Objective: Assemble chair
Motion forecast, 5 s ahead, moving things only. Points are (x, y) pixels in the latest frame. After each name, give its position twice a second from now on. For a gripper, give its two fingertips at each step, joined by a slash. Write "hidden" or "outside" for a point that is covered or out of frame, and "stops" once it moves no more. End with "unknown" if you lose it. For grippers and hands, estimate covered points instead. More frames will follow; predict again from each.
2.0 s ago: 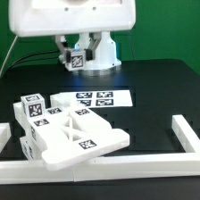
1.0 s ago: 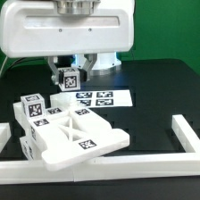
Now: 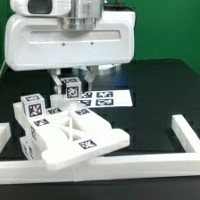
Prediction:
white cube nut with tags: (72, 89) (71, 90) (71, 92) (71, 94) (72, 94) (72, 94) (72, 94) (72, 94) (72, 94) (68, 94) (68, 94)
robot gripper: (62, 91)/(85, 90) (62, 92)/(86, 90) (61, 94)/(87, 91) (60, 95)/(88, 92) (53, 96)/(94, 92) (52, 90)/(95, 86) (51, 78)/(94, 77) (47, 82)/(90, 82) (47, 97)/(88, 96) (57, 94)/(79, 96) (57, 94)/(79, 96)

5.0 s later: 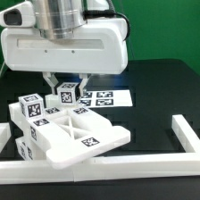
white cube nut with tags: (68, 94) (67, 94) (67, 94) (68, 94) (68, 94) (65, 94) (63, 94) (63, 94) (64, 95) stops
white chair assembly: (63, 130) (63, 130) (62, 130) (62, 130) (62, 130) (61, 130) (59, 129) (58, 130) stops
robot gripper: (57, 94)/(79, 96) (59, 92)/(76, 97) (61, 90)/(74, 98) (48, 89)/(82, 98) (46, 91)/(88, 92) (49, 94)/(80, 94) (51, 95)/(73, 96) (54, 93)/(71, 98) (49, 92)/(76, 99) (44, 95)/(87, 95) (43, 97)/(89, 94)

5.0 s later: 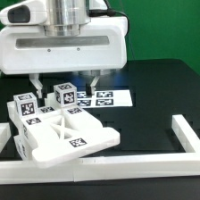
white cube nut with tags: (65, 95) (66, 95) (66, 95) (67, 96) (67, 96) (64, 96) (65, 96) (67, 96) (70, 97) stops
white chair assembly: (57, 130) (57, 130) (56, 130) (56, 131) (56, 131) (54, 131) (52, 131) (48, 130) stops
robot gripper: (43, 97)/(89, 94) (54, 95)/(77, 97) (54, 94)/(77, 99) (53, 93)/(79, 102) (48, 95)/(85, 100) (46, 98)/(82, 98) (53, 97)/(74, 99) (55, 95)/(71, 102) (58, 96)/(72, 103) (54, 97)/(87, 102) (51, 98)/(96, 97)

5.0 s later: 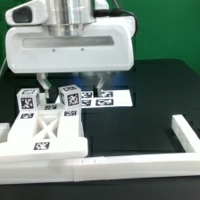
white cube nut with tags: (70, 97) (70, 97) (73, 96) (75, 96) (78, 97) (78, 97) (78, 97) (78, 97) (79, 97) (79, 97) (81, 97)
white chair assembly: (47, 129) (47, 129) (49, 129) (50, 127) (55, 125) (55, 125) (55, 125) (56, 125) (57, 125) (58, 125) (59, 125)
robot gripper: (51, 98)/(96, 97) (55, 98)/(92, 94) (62, 96)/(85, 96) (65, 94)/(82, 99) (70, 93)/(82, 101) (66, 94)/(87, 103) (63, 96)/(99, 101) (62, 97)/(103, 98) (65, 97)/(98, 100) (69, 97)/(93, 101) (73, 96)/(89, 102)

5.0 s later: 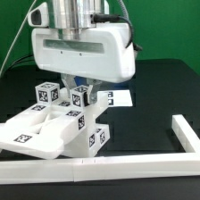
white cube nut with tags: (81, 97) (83, 97) (83, 97) (81, 99) (71, 115) (68, 120) (68, 120) (73, 105) (74, 101) stops
white chair assembly: (59, 125) (60, 124) (60, 124) (58, 126) (50, 141) (47, 146) (47, 146) (48, 137) (49, 131) stops
robot gripper: (73, 96)/(89, 102) (78, 95)/(86, 104) (79, 95)/(88, 104) (71, 98)/(98, 104) (67, 102)/(106, 103) (65, 98)/(107, 97) (45, 81)/(88, 79) (39, 97)/(80, 95) (40, 103)/(79, 102) (40, 102)/(76, 102) (61, 81)/(102, 81)

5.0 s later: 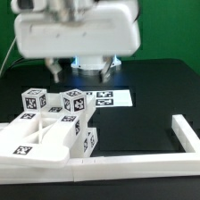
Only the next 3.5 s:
white cube nut with tags: (75, 101) (75, 101) (75, 101) (75, 101) (76, 101) (78, 102) (78, 103) (73, 102)
white chair assembly: (48, 131) (48, 131) (48, 131) (48, 131) (50, 131) (53, 131) (56, 130) (53, 128)
robot gripper: (61, 81)/(102, 81) (60, 82)/(104, 81) (60, 85)/(106, 82) (59, 93)/(105, 91) (56, 103)/(98, 102) (64, 102)/(94, 103) (70, 101)/(90, 105) (72, 98)/(87, 107)

